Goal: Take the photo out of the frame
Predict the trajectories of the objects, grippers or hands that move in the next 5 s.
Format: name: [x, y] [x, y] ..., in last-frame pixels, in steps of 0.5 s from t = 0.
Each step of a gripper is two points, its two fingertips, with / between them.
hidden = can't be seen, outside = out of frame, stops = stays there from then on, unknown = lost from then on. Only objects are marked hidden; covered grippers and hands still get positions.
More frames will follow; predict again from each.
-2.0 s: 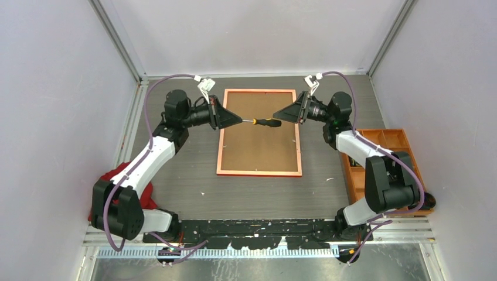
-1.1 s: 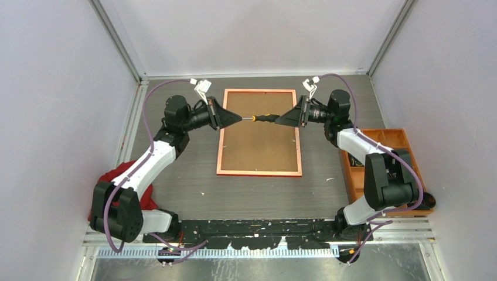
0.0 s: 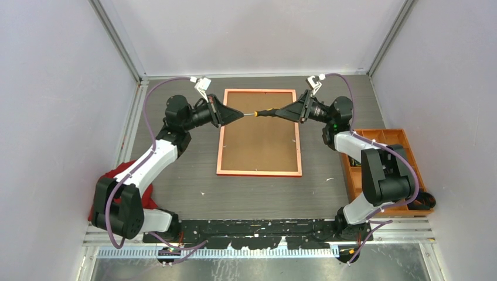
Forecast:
black and yellow screwdriver: [259, 113] [261, 116] [261, 116] [256, 124] [262, 132] [264, 131] [271, 116] [266, 108] [261, 112] [258, 113] [257, 111]
robot's left gripper: [242, 114]/[243, 114] [245, 115]/[245, 115] [245, 117]/[246, 117] [220, 111]/[234, 110] [211, 119]/[230, 119] [210, 122]/[227, 124] [216, 129]/[225, 129] [222, 132]/[225, 132] [225, 134]/[228, 134] [223, 132]/[230, 131] [222, 127]/[230, 125]
robot's right gripper: [275, 113]/[275, 114] [266, 115]/[264, 116] [264, 113]/[263, 114] [259, 120]/[259, 121] [264, 131]/[268, 131] [262, 128]/[267, 127] [273, 114]/[279, 113] [265, 100]/[271, 99] [263, 109]/[269, 110] [259, 111]/[265, 112] [257, 104]/[263, 105]

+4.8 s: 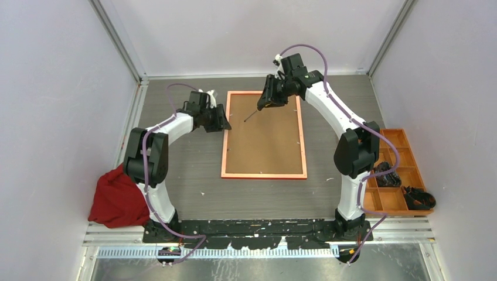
black and yellow screwdriver: [259, 109] [253, 115] [249, 121] [246, 127] [243, 128] [242, 130] [242, 131] [241, 131] [240, 131] [241, 131] [246, 126]
robot's right gripper: [258, 105]/[264, 106] [252, 111]/[258, 112] [248, 117]/[254, 118] [245, 123]/[251, 125] [242, 124]/[248, 126] [241, 127]/[246, 128] [240, 128]/[246, 129] [240, 128]/[245, 129] [239, 129]/[244, 129] [239, 128]/[245, 128] [245, 122]/[251, 123]

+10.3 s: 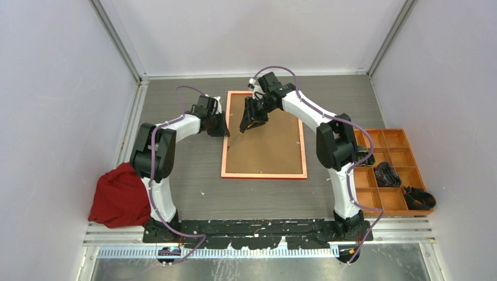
black and yellow screwdriver: [241, 131] [241, 131] [241, 131] [241, 131] [241, 132] [241, 132] [241, 133] [251, 128] [267, 125] [274, 124] [258, 124]
robot's right gripper: [241, 128]/[246, 129] [241, 128]/[246, 129] [241, 129]/[246, 129] [241, 129]/[246, 129] [241, 129]/[246, 130] [241, 130]/[247, 130] [241, 131]/[247, 130] [250, 126]/[255, 123] [275, 122]/[281, 119] [274, 126]/[279, 124] [259, 125]/[264, 122]

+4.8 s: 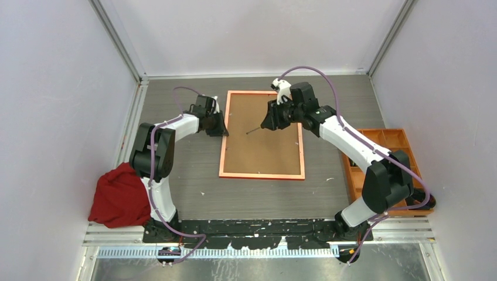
black and yellow screwdriver: [263, 127] [247, 119] [246, 126] [246, 128] [245, 128] [244, 127] [244, 128] [244, 129] [245, 130] [260, 125] [279, 121]
robot's right gripper: [263, 125]/[268, 122] [247, 117]/[252, 116] [247, 125]/[252, 125] [246, 127]/[252, 127] [244, 124]/[250, 124] [243, 124]/[248, 125] [243, 126]/[248, 126] [244, 128]/[249, 127] [244, 132]/[248, 130] [248, 132]/[253, 129] [293, 120]/[299, 117]

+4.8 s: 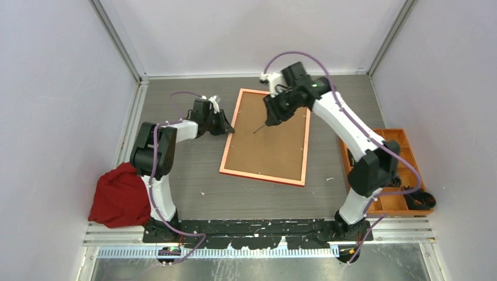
black and yellow screwdriver: [268, 123] [291, 119] [315, 116] [322, 120] [320, 121] [319, 119] [298, 122] [269, 120] [251, 120] [247, 126] [247, 130]
robot's left gripper: [230, 131]/[233, 130] [225, 138]/[228, 137] [222, 134]/[232, 134] [217, 131]/[230, 133] [212, 124]/[229, 129] [208, 127]/[226, 133] [208, 127]/[226, 133] [207, 125]/[225, 130] [215, 128]/[229, 128] [222, 129]/[230, 128] [225, 128]/[230, 128]
robot's right gripper: [269, 124]/[274, 120] [306, 115]/[313, 114] [314, 115]/[321, 114] [320, 122]/[327, 121] [321, 122]/[327, 122] [320, 120]/[325, 121] [296, 122]/[301, 122] [265, 114]/[270, 114] [251, 121]/[257, 123] [247, 125]/[253, 127] [248, 128]/[253, 130]

